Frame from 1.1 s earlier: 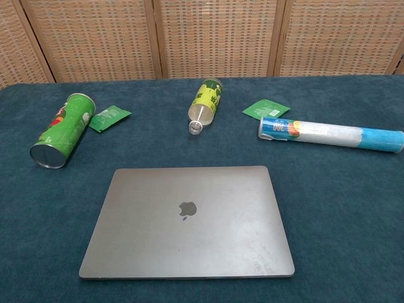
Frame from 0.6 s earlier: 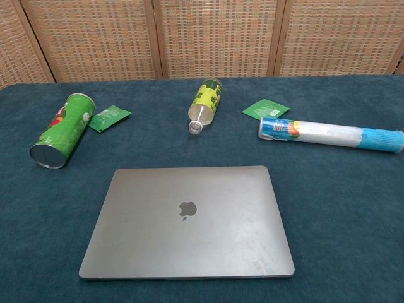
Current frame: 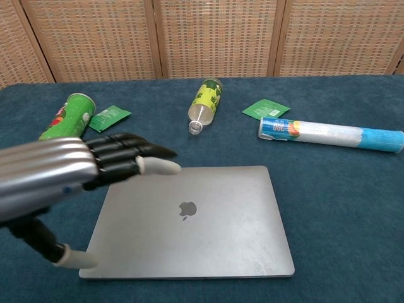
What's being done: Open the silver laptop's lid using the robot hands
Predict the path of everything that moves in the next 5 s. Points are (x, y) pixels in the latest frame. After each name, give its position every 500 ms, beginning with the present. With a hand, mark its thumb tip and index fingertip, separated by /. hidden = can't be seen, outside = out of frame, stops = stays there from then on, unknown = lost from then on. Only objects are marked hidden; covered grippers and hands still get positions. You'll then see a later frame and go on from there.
silver laptop: (188, 222) (188, 222) (188, 222) (188, 222) (192, 214) (197, 193) (199, 177) (198, 172) (196, 169) (193, 165) (189, 152)
left hand: (96, 261)/(179, 169) (163, 277)/(240, 203) (179, 286)/(255, 215) (182, 286)/(256, 217) (189, 269)/(251, 212) (200, 216)/(254, 169) (203, 164)/(247, 115) (199, 143)/(238, 93) (189, 134)/(225, 86) (184, 127)/(218, 78) (165, 104)/(194, 55)
right hand: outside outside outside outside outside outside outside (377, 198)/(330, 162) (305, 203)/(273, 188) (294, 210)/(264, 198) (289, 203)/(261, 191)

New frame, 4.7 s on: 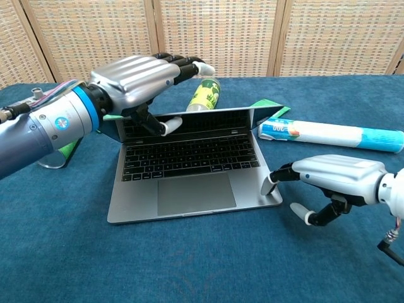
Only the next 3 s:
silver laptop: (191, 162) (187, 145) (188, 135) (188, 132) stops
left hand: (181, 120)/(213, 71) (154, 93)/(181, 45) (124, 66)/(143, 21) (116, 61)/(134, 19) (114, 51)/(135, 7) (72, 43)/(95, 0) outside
right hand: (292, 205)/(263, 193) (287, 201)/(259, 189) (290, 201)/(263, 190) (289, 201)/(262, 191) (286, 194)/(258, 183) (309, 137)/(280, 112) outside

